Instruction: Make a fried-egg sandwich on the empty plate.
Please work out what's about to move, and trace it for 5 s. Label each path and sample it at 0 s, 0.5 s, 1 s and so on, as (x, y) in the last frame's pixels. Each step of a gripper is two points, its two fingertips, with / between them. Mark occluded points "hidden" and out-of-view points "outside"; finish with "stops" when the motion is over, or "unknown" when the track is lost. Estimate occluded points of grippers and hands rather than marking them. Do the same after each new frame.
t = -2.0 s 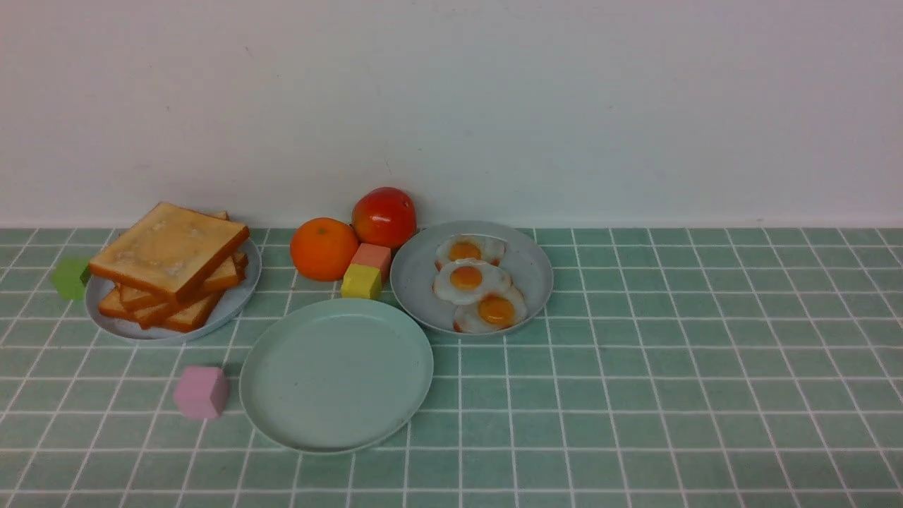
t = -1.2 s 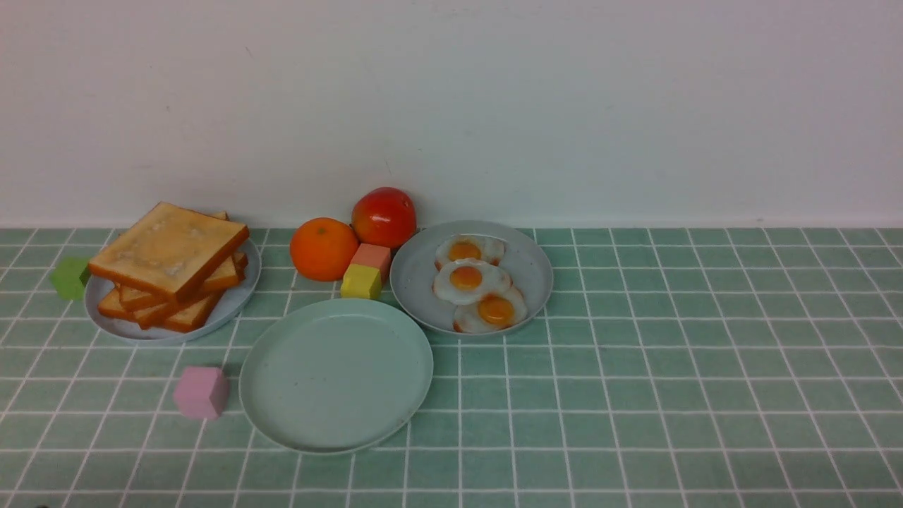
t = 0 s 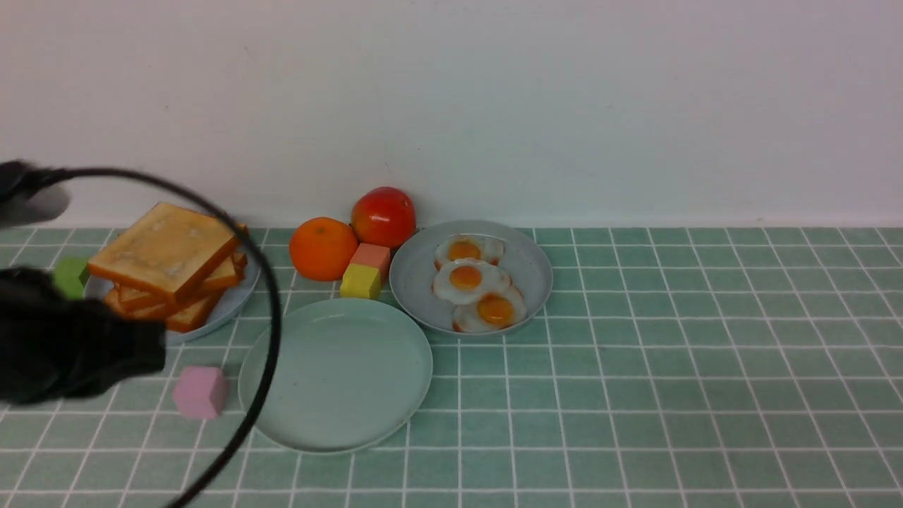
toast slice: (169, 251) (169, 251) (167, 251) (164, 251) (197, 280) (321, 369) (335, 380) stops
robot's left gripper: (151, 360)/(153, 360) (193, 244)/(193, 244) (195, 243)/(231, 255) (205, 253)/(220, 259) (244, 243)/(253, 247) (364, 358)/(371, 363) (360, 344)/(403, 370) (221, 243)/(221, 243) (146, 382)/(146, 382) (156, 384)/(156, 384) (156, 384)/(156, 384)
robot's right gripper: outside outside (879, 362)/(881, 360) (861, 371)/(863, 368) (862, 382)/(866, 378) (864, 394)/(869, 390) (833, 374)/(868, 342) (600, 326)/(628, 323) (506, 264)/(536, 271) (485, 260)/(513, 266) (477, 258)/(505, 264)

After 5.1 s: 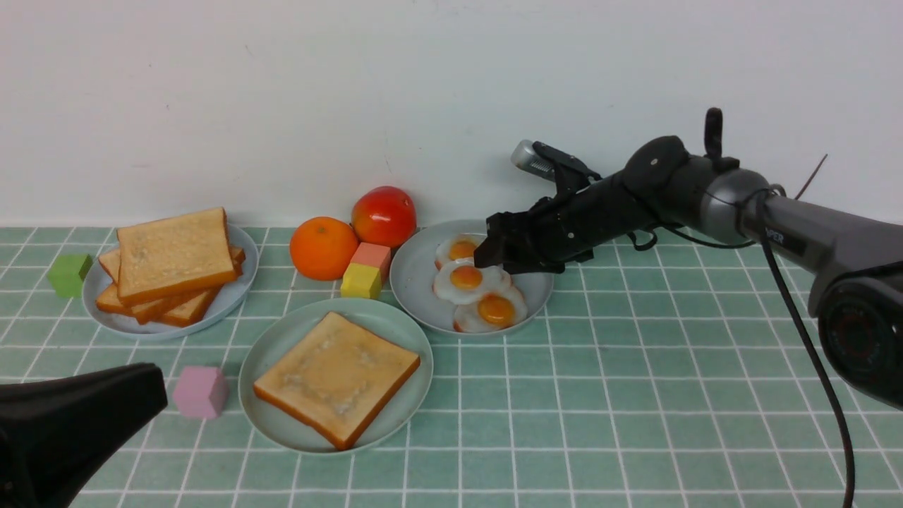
fried egg: (470, 281) (463, 282) (490, 260) (382, 320) (346, 346) (337, 359) (327, 373) stops
robot's left gripper: (156, 384)/(156, 384) (156, 384)/(156, 384) (155, 384)/(155, 384) (123, 422)/(123, 422) (114, 434)/(115, 435) (114, 434)/(115, 435) (184, 471)/(184, 471) (216, 306)/(216, 306) (175, 276)/(176, 277) (183, 248)/(198, 288) (190, 259)/(200, 290)
robot's right gripper: (476, 262)/(503, 268) (478, 273)/(494, 277) (502, 242)/(505, 243) (417, 242)/(420, 243) (324, 321)/(327, 322) (331, 323)/(350, 328) (470, 241)/(479, 241) (735, 238)/(738, 236) (854, 294)/(859, 290) (841, 269)/(847, 264) (823, 272)/(830, 268)

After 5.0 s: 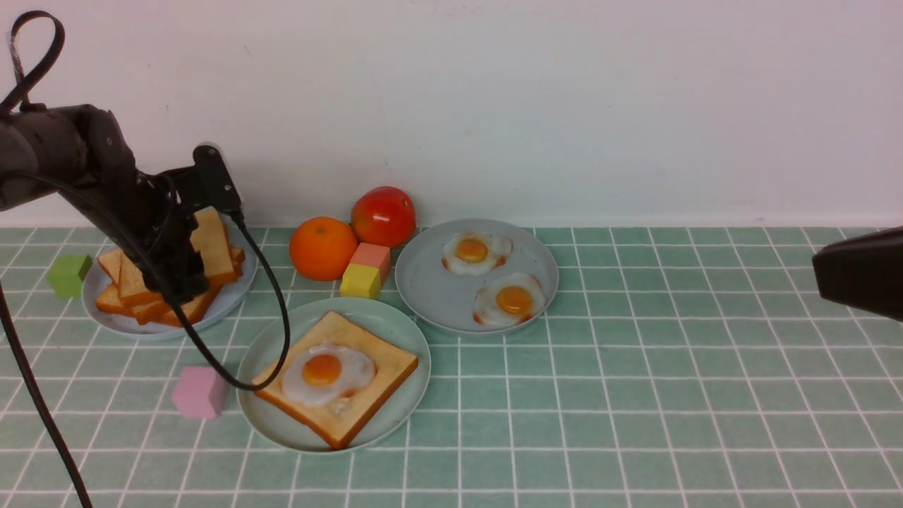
toast slice: (176, 257) (176, 257) (206, 286) (316, 356) (321, 366) stops
robot's left gripper: (190, 259)/(200, 290) (197, 264)/(199, 270) (282, 286)/(289, 291) (359, 355)/(364, 361) (360, 364)/(381, 385) (372, 304)/(391, 314) (114, 393)/(114, 393) outside outside outside outside
robot's right gripper: (823, 272)/(830, 268) (816, 280)/(823, 275) (826, 327)/(833, 321) (829, 378)/(837, 370) (826, 395)/(833, 387) (848, 414)/(856, 404) outside (880, 364)/(882, 364) (821, 467)/(822, 467) outside outside

